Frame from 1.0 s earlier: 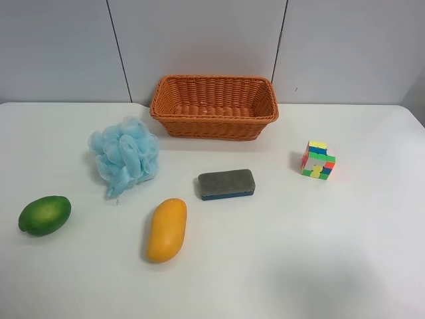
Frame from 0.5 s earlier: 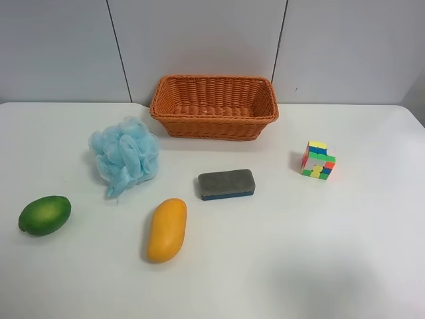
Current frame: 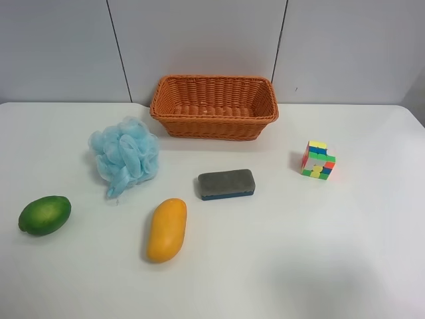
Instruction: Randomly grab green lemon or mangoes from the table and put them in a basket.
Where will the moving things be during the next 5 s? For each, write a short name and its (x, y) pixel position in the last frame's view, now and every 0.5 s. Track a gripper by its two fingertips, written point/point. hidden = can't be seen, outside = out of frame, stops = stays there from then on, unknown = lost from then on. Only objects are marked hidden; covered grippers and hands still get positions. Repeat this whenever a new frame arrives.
yellow mango: (167, 230) (167, 230) (167, 230) (167, 230) (167, 230) (167, 229) (167, 227) (174, 195) (194, 107) (196, 67) (198, 81)
black robot gripper: outside (0, 142)/(17, 143) (53, 172)/(122, 176) (103, 202)/(167, 202) (125, 223)/(185, 219) (138, 230)/(192, 224) (145, 227)/(190, 222) (156, 194)/(197, 189) (176, 106)/(218, 104) (180, 63)/(217, 64) (184, 75)/(215, 77)

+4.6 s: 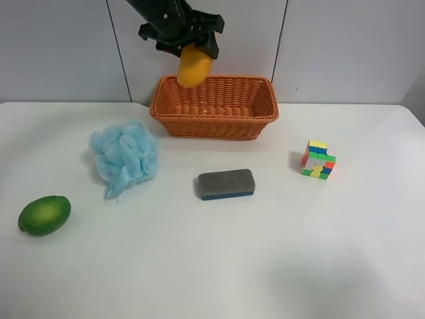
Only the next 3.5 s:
yellow mango: (196, 62) (198, 86) (202, 101) (205, 104) stops
black robot gripper: (180, 57)/(215, 59) (185, 80)/(215, 81) (185, 91)/(219, 91) (156, 76)/(200, 79) (110, 53)/(162, 59) (74, 35)/(132, 43) outside outside

